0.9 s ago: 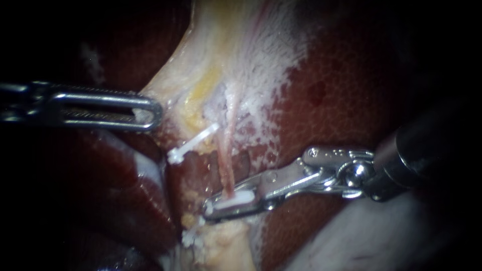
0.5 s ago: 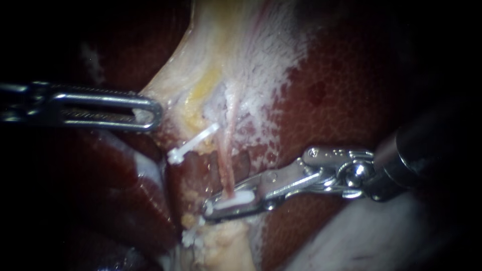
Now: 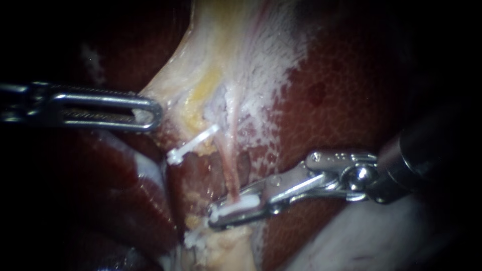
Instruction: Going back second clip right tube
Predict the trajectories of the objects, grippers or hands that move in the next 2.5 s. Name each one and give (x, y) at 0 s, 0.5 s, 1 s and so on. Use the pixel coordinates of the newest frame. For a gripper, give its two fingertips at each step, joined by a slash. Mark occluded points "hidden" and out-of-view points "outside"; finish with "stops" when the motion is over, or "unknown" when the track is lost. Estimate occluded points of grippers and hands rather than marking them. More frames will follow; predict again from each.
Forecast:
white plastic clip: (236, 205) (233, 201) (233, 200) (234, 198) (237, 196) (240, 194)
pale gallbladder with clipped duct: (211, 79) (210, 79) (210, 78) (210, 77) (215, 77) (222, 77)
left gripper: (161, 111)/(160, 118) (160, 111)/(158, 118) (158, 109)/(157, 117) (160, 108)/(158, 115) (176, 110)/(174, 118) (196, 113)/(194, 120)
right gripper: (212, 209)/(210, 224) (227, 175)/(225, 216) (256, 160)/(258, 209) (285, 140)/(288, 191) (293, 135)/(296, 187) (296, 135)/(300, 187)

